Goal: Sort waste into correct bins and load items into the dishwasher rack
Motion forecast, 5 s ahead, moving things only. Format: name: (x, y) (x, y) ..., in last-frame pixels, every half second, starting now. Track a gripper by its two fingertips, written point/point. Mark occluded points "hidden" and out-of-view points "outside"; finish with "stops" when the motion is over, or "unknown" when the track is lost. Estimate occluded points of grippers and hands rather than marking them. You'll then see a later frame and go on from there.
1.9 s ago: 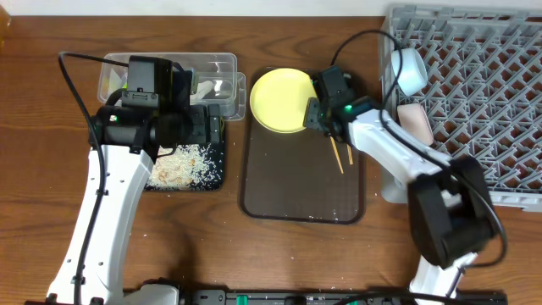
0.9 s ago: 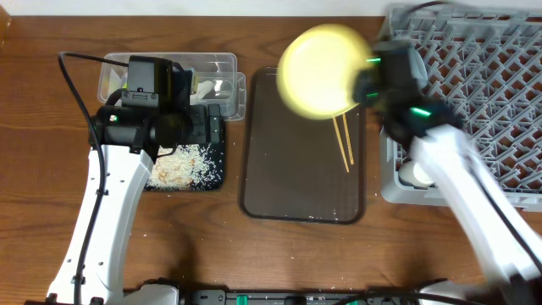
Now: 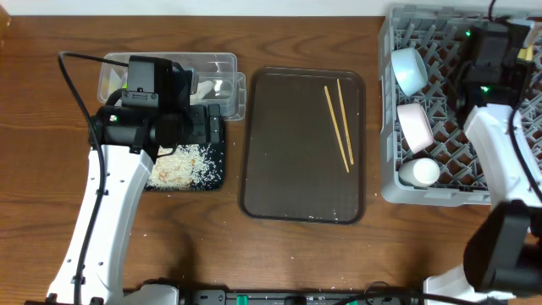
yellow plate: (496, 65) (467, 74) (461, 77) stops
wooden chopstick: (337, 129) (337, 129) (337, 129) (337, 129) (337, 129) (337, 130) (337, 130) (346, 110) (412, 107) (455, 119) (447, 132)
robot's right gripper: (528, 69)/(528, 69) (481, 68)/(500, 69) (455, 60)/(508, 62) (341, 69)/(383, 64) (320, 123)/(350, 119) (324, 132)/(342, 129) (338, 146)/(338, 146) (341, 140)/(341, 140) (420, 115)/(420, 115) (462, 128)/(462, 128) (450, 131)/(458, 131)

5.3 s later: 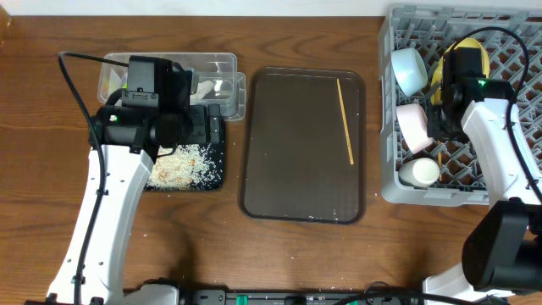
wooden chopstick: (345, 121) (345, 121) (345, 121) (345, 121) (345, 121) (345, 121) (345, 123) (346, 111) (404, 83) (443, 95) (441, 118)
robot's right gripper: (446, 132)/(459, 132) (395, 91)/(412, 90) (341, 114)/(357, 110) (340, 138)/(351, 135) (343, 140)/(353, 138) (346, 151)/(355, 149) (350, 152)/(350, 152) (352, 143)/(352, 143) (394, 117)/(394, 117) (464, 130)/(464, 130) (455, 139)/(473, 140)

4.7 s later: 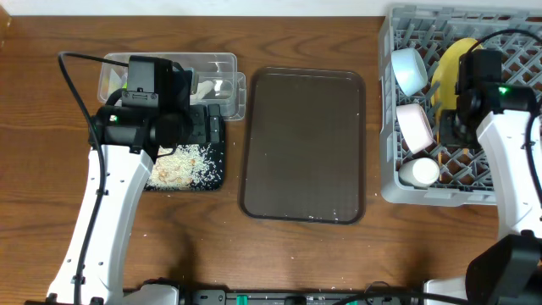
wooden chopstick: (443, 108) (440, 122) stops
robot's left gripper: (184, 119)/(224, 120) (184, 119)/(224, 120) (184, 119)/(224, 120) (184, 119)/(224, 120) (184, 119)/(224, 120) (184, 119)/(224, 120) (184, 119)/(224, 120) (184, 119)/(224, 120) (180, 115)/(221, 117) (163, 137)/(207, 147) (160, 167)/(203, 174)
robot's right gripper: (465, 138)/(465, 138) (448, 139)/(481, 140) (429, 131)/(480, 134) (435, 128)/(491, 132) (438, 114)/(495, 116) (406, 170)/(452, 171) (397, 174)/(443, 173) stops

